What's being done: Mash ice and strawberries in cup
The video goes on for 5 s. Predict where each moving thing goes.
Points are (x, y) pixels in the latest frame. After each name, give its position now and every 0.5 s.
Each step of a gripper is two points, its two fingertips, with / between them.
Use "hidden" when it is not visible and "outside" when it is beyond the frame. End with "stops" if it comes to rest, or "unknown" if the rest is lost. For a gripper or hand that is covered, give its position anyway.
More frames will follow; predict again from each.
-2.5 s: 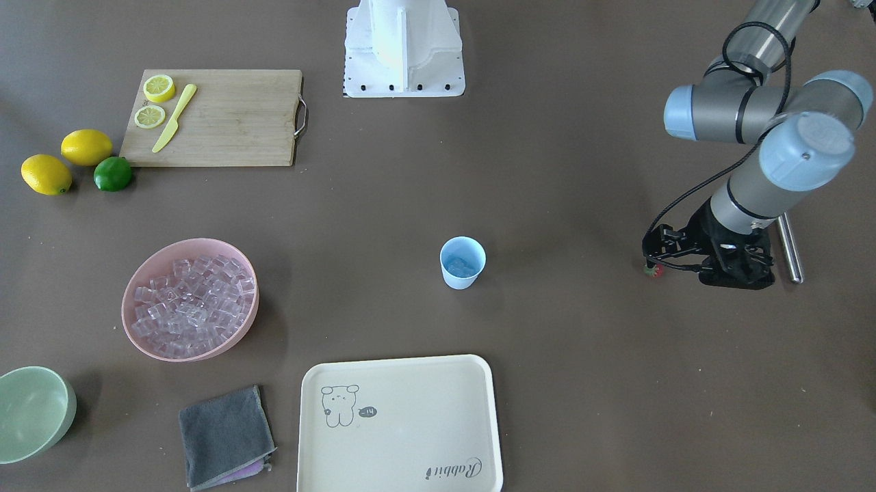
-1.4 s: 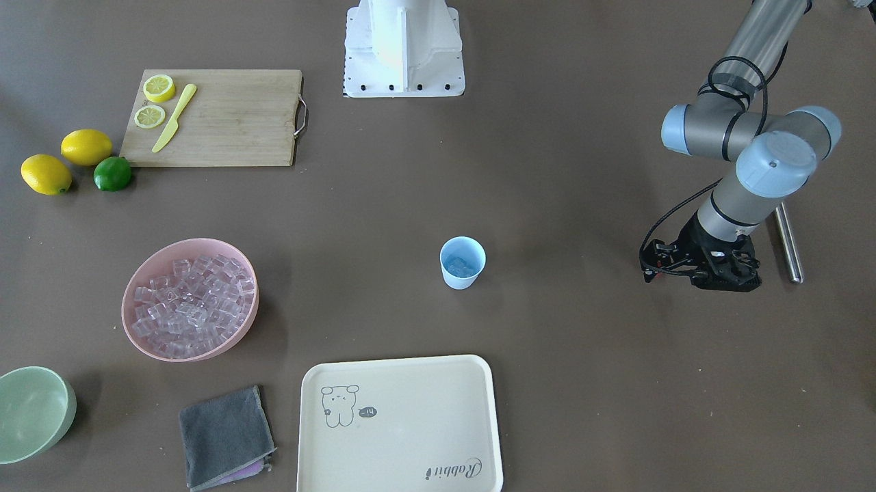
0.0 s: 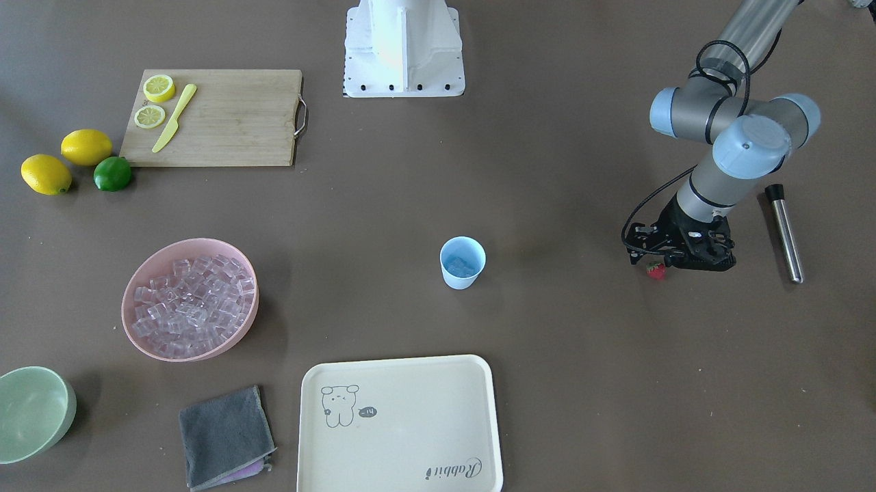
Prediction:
red strawberry: (656, 271) (655, 275) (655, 280) (639, 281) (583, 275) (533, 264) (484, 253) (475, 255) (467, 258) (460, 263) (454, 270)
robot's left gripper: (664, 263)/(632, 260) (668, 267)/(641, 265) (664, 277)/(648, 276) (648, 283)/(631, 283) (590, 275)/(571, 275) (536, 262)/(517, 263) (493, 253)/(475, 254) (476, 252)/(458, 253) (474, 246)/(450, 248) (508, 247)/(458, 252) (630, 262)/(580, 264)

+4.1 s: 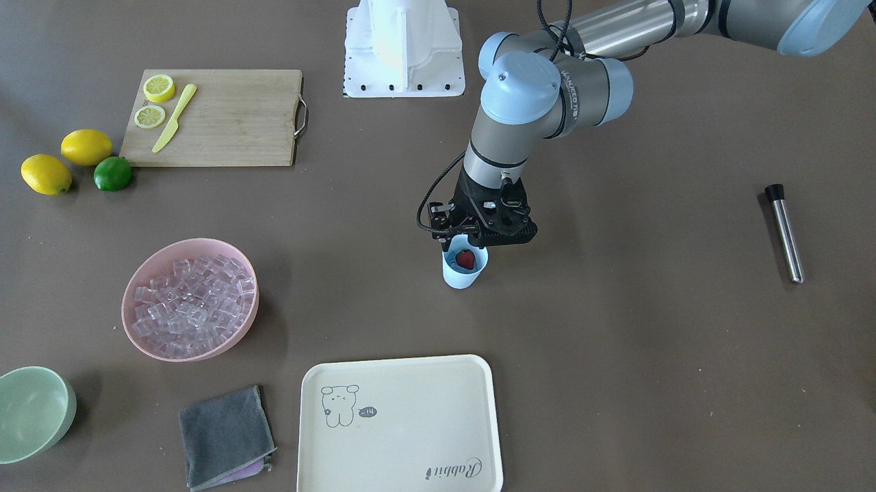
steel muddler with black tip: (784, 234) (784, 234) (784, 234) (784, 234) (784, 234) (784, 234) (784, 234) (777, 241) (769, 249) (681, 268) (572, 290)
robot's left gripper: (478, 245)/(446, 247) (526, 251)/(476, 256) (661, 264)/(611, 265) (811, 265)/(760, 262) (840, 260)/(792, 257) (825, 260)/(786, 258) (814, 254)/(780, 251) (797, 256)/(783, 254) (782, 266)/(768, 263) (730, 313)/(713, 306) (585, 316)/(566, 307)

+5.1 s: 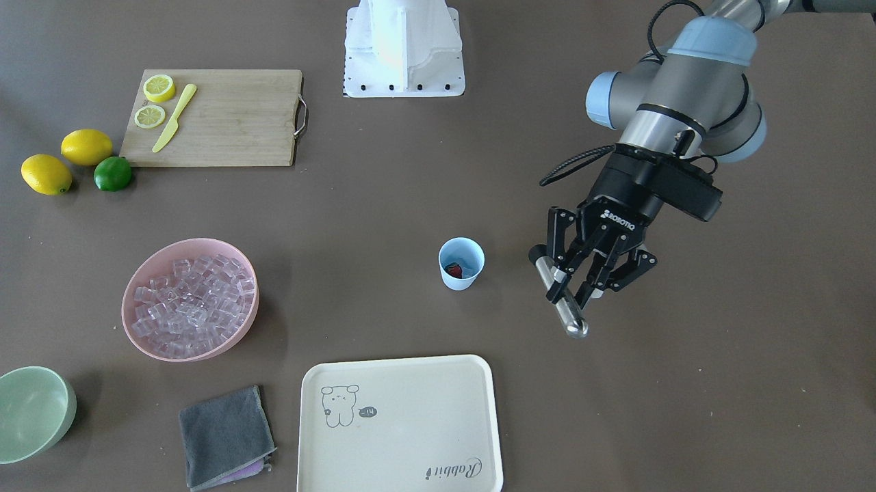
steel muddler with black tip: (560, 292) (527, 278) (494, 264) (476, 252) (475, 249) (477, 255) (477, 258) (473, 250) (475, 257) (474, 247) (514, 239)
robot's left gripper: (571, 312)/(552, 303) (495, 285)/(476, 276) (490, 274)/(472, 268) (492, 260)/(474, 255) (488, 256)/(470, 251) (489, 261)/(471, 257) (492, 271)/(475, 267) (483, 253)/(465, 247) (486, 267)/(469, 262) (480, 250)/(462, 243) (499, 262)/(482, 253)

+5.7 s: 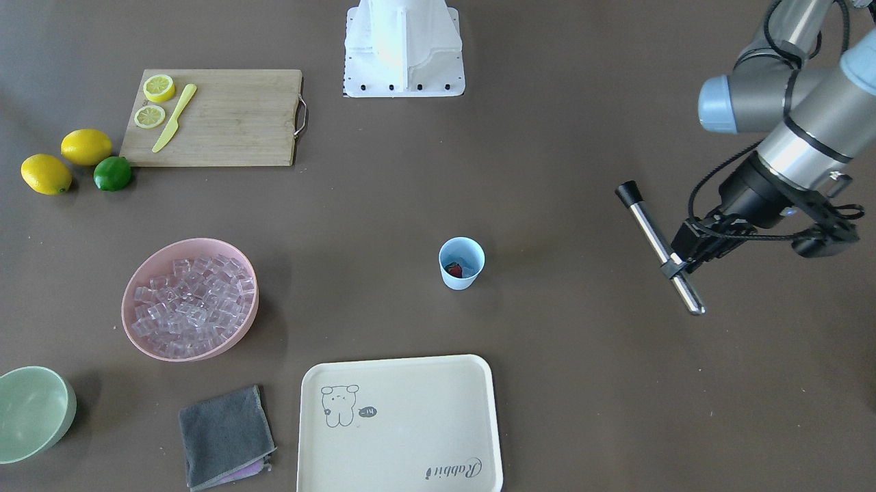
steel muddler with black tip: (660, 247) (767, 239) (768, 243) (757, 249) stops
robot's left gripper: (678, 274)/(666, 275) (786, 263)/(775, 263) (785, 263)/(773, 263) (800, 261)/(762, 260) (859, 279)/(814, 276) outside outside outside outside outside outside

